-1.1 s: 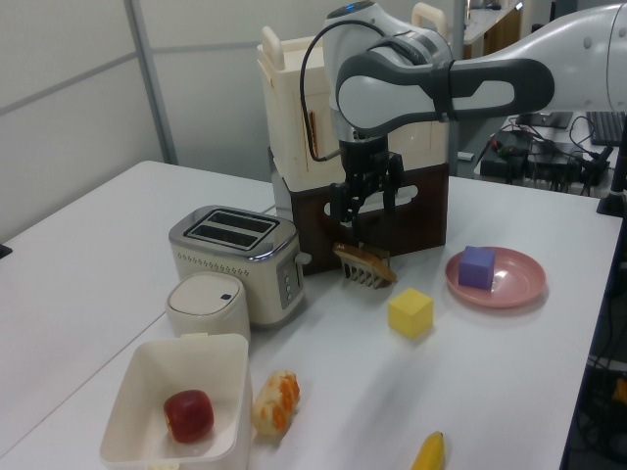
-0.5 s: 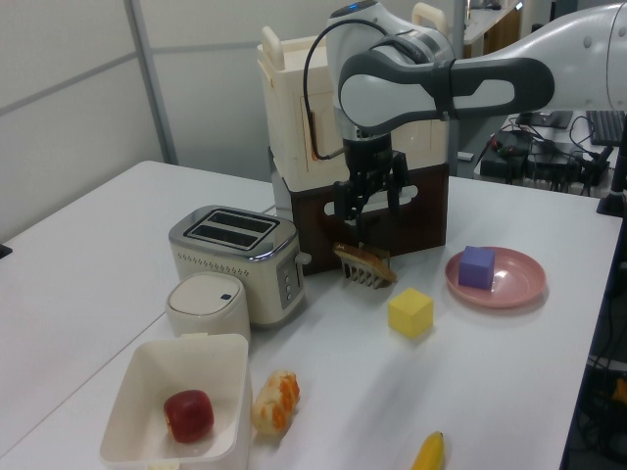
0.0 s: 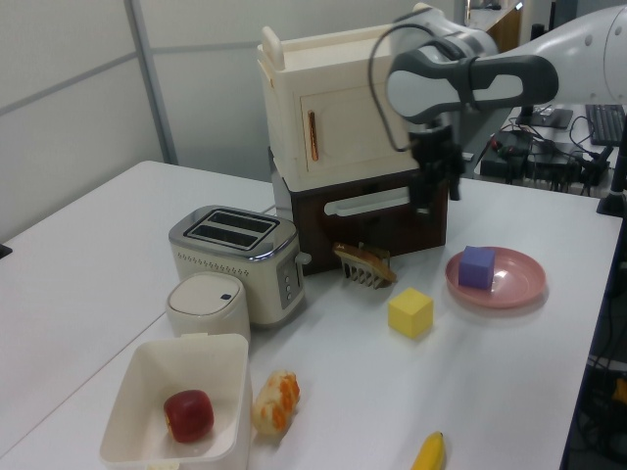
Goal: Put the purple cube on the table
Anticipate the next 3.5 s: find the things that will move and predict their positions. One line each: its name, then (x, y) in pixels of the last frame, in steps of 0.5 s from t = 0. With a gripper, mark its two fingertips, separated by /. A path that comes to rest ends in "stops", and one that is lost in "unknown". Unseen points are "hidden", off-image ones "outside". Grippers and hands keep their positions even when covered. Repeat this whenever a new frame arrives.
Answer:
purple cube: (476, 267) (476, 267) (477, 264) (462, 260) (405, 272) (380, 314) (374, 353) (374, 353)
gripper: (454, 200)/(429, 223) (480, 225)/(461, 248) (482, 256)/(469, 282) (480, 242)/(473, 257) (413, 268)/(402, 283) (384, 298)/(366, 321) (379, 296)/(353, 324) (369, 252)/(338, 277)

